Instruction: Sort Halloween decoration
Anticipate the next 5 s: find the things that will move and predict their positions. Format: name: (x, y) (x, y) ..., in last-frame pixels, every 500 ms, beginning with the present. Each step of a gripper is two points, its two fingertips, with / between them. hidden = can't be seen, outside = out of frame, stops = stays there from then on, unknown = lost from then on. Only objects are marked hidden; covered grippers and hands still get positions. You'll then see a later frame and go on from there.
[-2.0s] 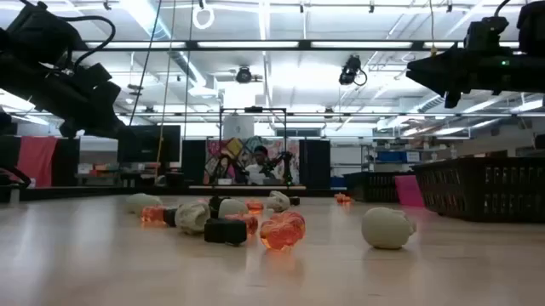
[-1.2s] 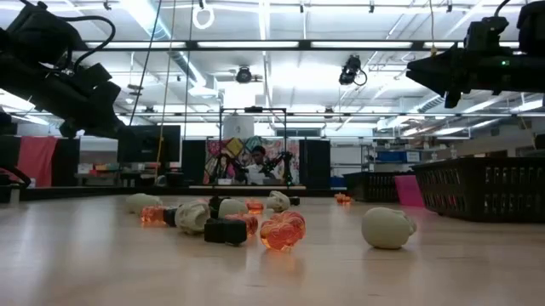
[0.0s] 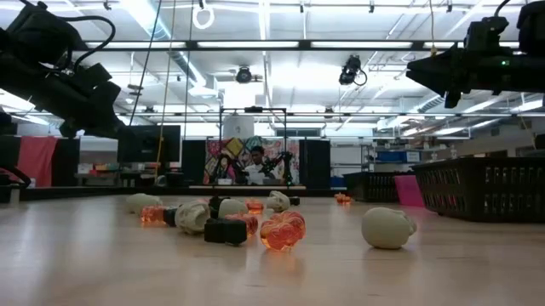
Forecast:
robot's left gripper: (132, 137)/(132, 137) (132, 137)/(132, 137) (145, 111)/(145, 111) (150, 107)/(150, 107) (153, 63)/(153, 63) (164, 44)/(164, 44) (176, 70)/(175, 63) (190, 54)/(190, 44) (197, 61)/(199, 54) (199, 48)/(201, 40) (200, 40)/(202, 33)
robot's right gripper: (406, 68)/(405, 76) (406, 68)/(405, 76) (406, 68)/(405, 76) (406, 65)/(406, 73) (411, 41)/(409, 53) (347, 60)/(349, 69) (309, 115)/(312, 117) (277, 168)/(286, 165) (268, 194)/(279, 190) (268, 193)/(277, 191) (267, 193)/(274, 191)

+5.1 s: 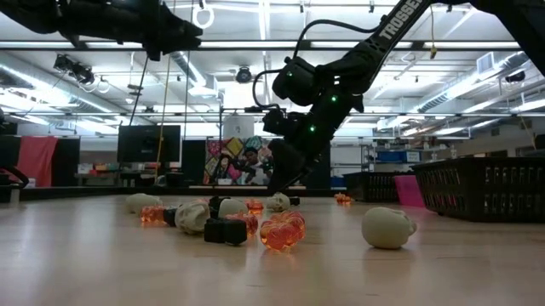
small white skull: (276, 197) (275, 197) (275, 197) (277, 191) (300, 167) (350, 150) hidden hidden hidden hidden hidden
robot's left gripper: (200, 40)/(202, 33) (203, 45)/(205, 39) (202, 52)/(205, 45) (202, 54)/(205, 47) (202, 55)/(205, 48) (202, 56)/(205, 48) (202, 59)/(204, 51) (202, 60)/(204, 53) (202, 51)/(205, 44) (208, 66)/(213, 61) (220, 70)/(225, 65)
robot's right gripper: (267, 193)/(274, 192) (270, 199)/(277, 197) (269, 197)/(274, 195) (274, 197)/(277, 196) (298, 156)/(301, 155) (355, 164)/(359, 162) (362, 185)/(367, 183) (375, 171)/(380, 169) (357, 160)/(362, 156) (311, 154)/(313, 153) (283, 173)/(286, 171)

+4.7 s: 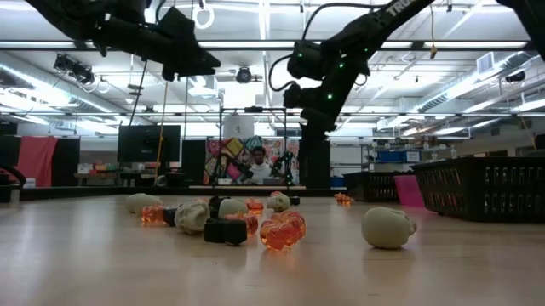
translucent orange pumpkin: (277, 196) (277, 196) (277, 196) (281, 189) (289, 178) (337, 156) (385, 133) (433, 120) (472, 144) (464, 154) hidden
robot's left gripper: (215, 70)/(220, 65) (222, 73)/(226, 68) (221, 86)/(224, 80) (220, 92)/(221, 86) (220, 91)/(221, 85) (220, 92)/(222, 85) (227, 77)/(227, 68) stops
robot's right gripper: (296, 161)/(298, 160) (274, 176)/(279, 174) (271, 199)/(276, 196) (276, 199)/(278, 198) (285, 177)/(287, 177) (329, 134)/(330, 135) (400, 121)/(399, 122) (443, 120)/(440, 122) (493, 150)/(489, 151) (450, 165)/(448, 163) (444, 186)/(443, 184)

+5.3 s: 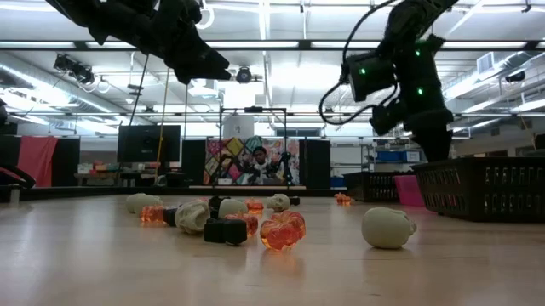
translucent orange pumpkin: (344, 200) (344, 200) (344, 200) (344, 200) (344, 200) (346, 200) (348, 191) (351, 171) (361, 138) (400, 139) hidden
robot's left gripper: (228, 75)/(228, 67) (230, 72)/(229, 64) (223, 85)/(223, 77) stops
robot's right gripper: (440, 175)/(440, 174) (373, 132)/(375, 132) (329, 131)/(330, 132) (330, 181)/(331, 176) (339, 196)/(336, 192) (344, 206)/(342, 202) (350, 203)/(348, 201) (345, 173)/(343, 172) (353, 134)/(352, 136) (406, 147)/(405, 147) (427, 185)/(426, 184)

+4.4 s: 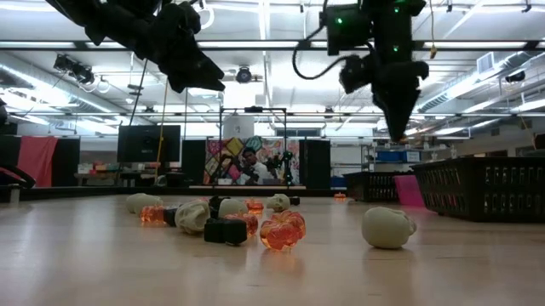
translucent orange pumpkin: (340, 196) (340, 196) (340, 196) (340, 196) (340, 196) (340, 196) (340, 196) (348, 196) stops
black plastic basket: (386, 187) (386, 187) (386, 187) (386, 187) (386, 187) (386, 187) (386, 187) (391, 187) (395, 187) stops
robot's right gripper: (400, 141)/(398, 142) (427, 179)/(425, 178) (429, 190)/(428, 189) (378, 144)/(379, 143) (322, 154)/(323, 152) (313, 171)/(315, 168) (326, 196)/(326, 191) (340, 196)/(339, 193) (350, 194)/(349, 191) (349, 195)/(348, 193) (350, 201)/(349, 198)

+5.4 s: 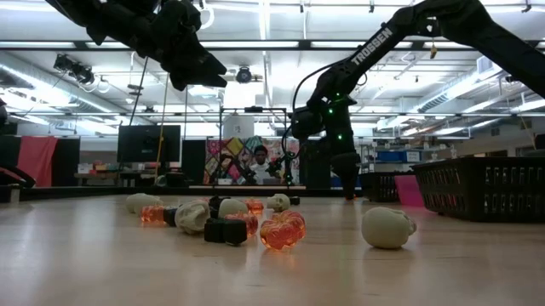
robot's right gripper: (349, 201)/(349, 200) (340, 193)/(340, 194) (370, 171)/(367, 174) (404, 150)/(400, 151) (425, 186)/(422, 186) (411, 156)/(409, 157) (314, 128)/(312, 130) (266, 133)/(268, 134) (279, 170)/(280, 170) (259, 189)/(261, 187) (281, 208)/(281, 207)

